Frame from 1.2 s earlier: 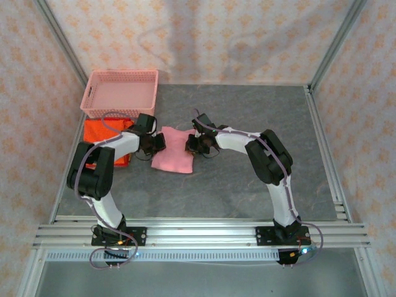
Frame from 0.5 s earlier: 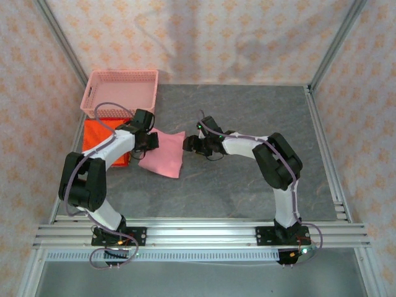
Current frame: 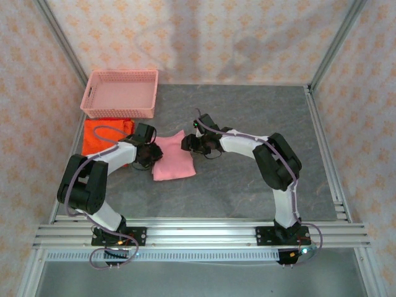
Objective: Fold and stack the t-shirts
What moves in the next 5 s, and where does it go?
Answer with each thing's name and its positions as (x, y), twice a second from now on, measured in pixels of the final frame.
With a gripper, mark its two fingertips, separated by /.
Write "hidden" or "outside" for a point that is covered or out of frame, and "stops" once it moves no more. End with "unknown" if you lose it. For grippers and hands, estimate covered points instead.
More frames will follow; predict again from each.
folded pink t-shirt: (173, 157) (174, 158) (174, 157) (171, 153) (149, 151) (128, 148) (120, 142) (115, 136) (112, 133) (110, 136) (110, 137)
robot's left gripper: (157, 158)/(159, 157) (156, 161)/(162, 157) (160, 158)/(161, 158) (158, 148)/(158, 147) (141, 136)/(141, 136) (119, 132)/(119, 132) (114, 117)/(114, 117) (104, 113)/(104, 113) (98, 120)/(99, 120) (87, 131)/(97, 130) (83, 124)/(106, 119)
robot's right gripper: (183, 147)/(193, 149) (182, 146)/(192, 148) (182, 150)/(192, 152) (181, 151)/(191, 152) (171, 148)/(181, 146) (163, 150)/(172, 147) (160, 149)/(169, 145) stops

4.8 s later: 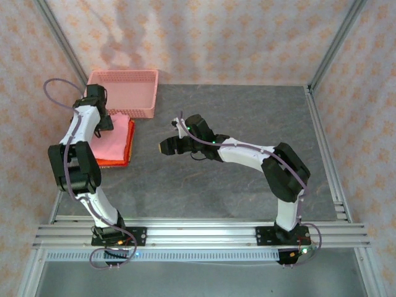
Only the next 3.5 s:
robot's left gripper: (79, 130)/(102, 128) (96, 125)/(104, 122) (88, 137)/(107, 127) (88, 132)/(107, 120) (126, 119)/(150, 119) (120, 140)/(142, 140) stops
robot's right gripper: (160, 147)/(169, 145) (160, 147)/(169, 145) (160, 148)/(169, 145) (167, 141)/(178, 139) (227, 118)/(246, 122) (271, 131)/(293, 138) (275, 137)/(295, 145) (274, 136)/(295, 143)

